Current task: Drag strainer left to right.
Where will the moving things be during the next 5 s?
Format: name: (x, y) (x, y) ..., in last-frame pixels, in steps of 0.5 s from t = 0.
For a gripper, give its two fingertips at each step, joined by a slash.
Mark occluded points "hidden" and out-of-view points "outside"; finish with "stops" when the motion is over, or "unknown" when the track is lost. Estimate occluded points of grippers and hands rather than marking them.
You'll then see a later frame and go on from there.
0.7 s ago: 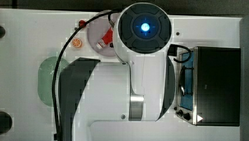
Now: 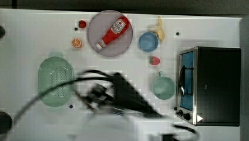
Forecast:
green oval strainer: (56, 81) (56, 81) (56, 81) (56, 81) (56, 81) (61, 81) (68, 80) (84, 80) (102, 80) (120, 80) (133, 81)
gripper: (127, 118)/(104, 93) (55, 98)/(35, 82) (34, 101)/(25, 82) (47, 92)/(46, 75) (65, 95)/(65, 80) (73, 92)/(73, 77) (80, 92)/(81, 76) (95, 92)/(96, 77) (112, 91)/(113, 76) (131, 90)/(132, 75) (142, 91)/(143, 75)

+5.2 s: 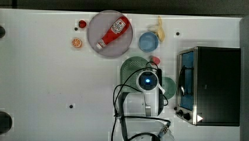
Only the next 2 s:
gripper: (146, 92)/(146, 77) (140, 90)/(135, 74) (129, 89)/(120, 68) (137, 109)/(123, 85) (149, 114)/(134, 89)

